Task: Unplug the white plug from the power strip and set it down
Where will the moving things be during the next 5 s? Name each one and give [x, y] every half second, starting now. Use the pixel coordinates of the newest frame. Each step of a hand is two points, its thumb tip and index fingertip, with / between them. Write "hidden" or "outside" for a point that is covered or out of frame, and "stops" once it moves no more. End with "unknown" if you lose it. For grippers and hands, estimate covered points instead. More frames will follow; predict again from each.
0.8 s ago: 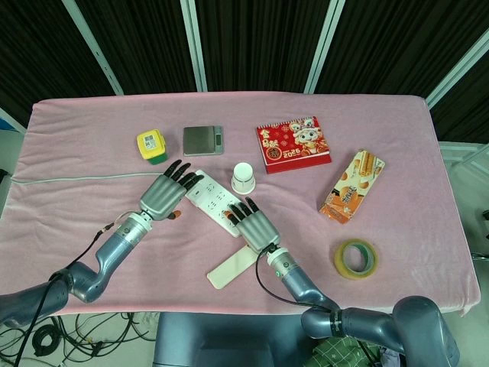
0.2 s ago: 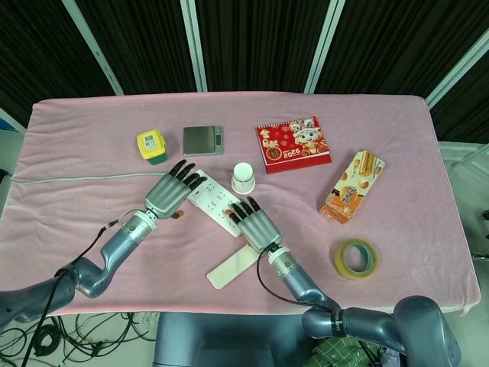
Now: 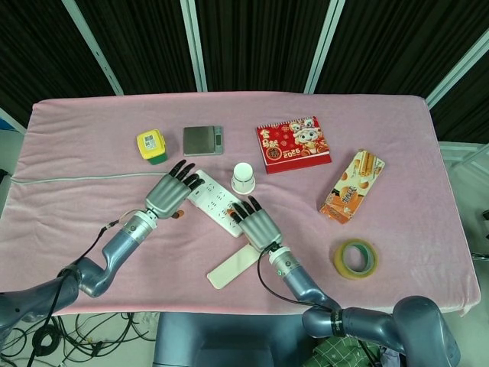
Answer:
left robot hand: [183, 213]/[204, 181] [187, 210]/[206, 183] [195, 211]/[212, 187] [200, 211]/[216, 188] [200, 209]/[215, 186] [199, 208]/[213, 187] [198, 207]/[210, 188] [198, 207]/[210, 188] [199, 206]/[211, 188] stops

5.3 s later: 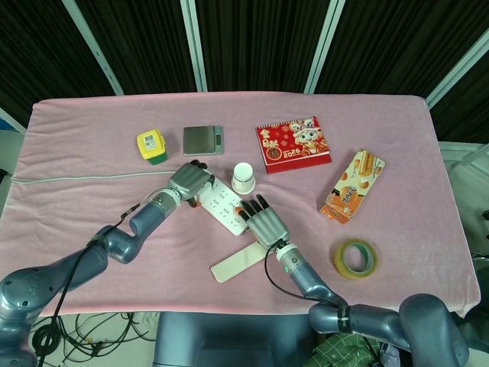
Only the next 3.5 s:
white plug: [202, 191] [202, 188] [199, 182] [185, 181] [139, 212] [133, 229] [140, 231] [140, 231]
left robot hand: [199, 203]/[212, 183] [199, 200]/[213, 180] [202, 194]/[212, 173] [189, 195]/[197, 173] [142, 227]/[150, 204] [128, 242]/[136, 211] [106, 246]/[108, 199] [50, 281]/[39, 229]
right robot hand: [245, 226]/[236, 208] [247, 225]/[237, 207] [247, 224]/[236, 208] [256, 219]/[244, 200] [296, 204]/[283, 176] [359, 213]/[352, 175] [407, 226]/[411, 183] [416, 271]/[421, 229]

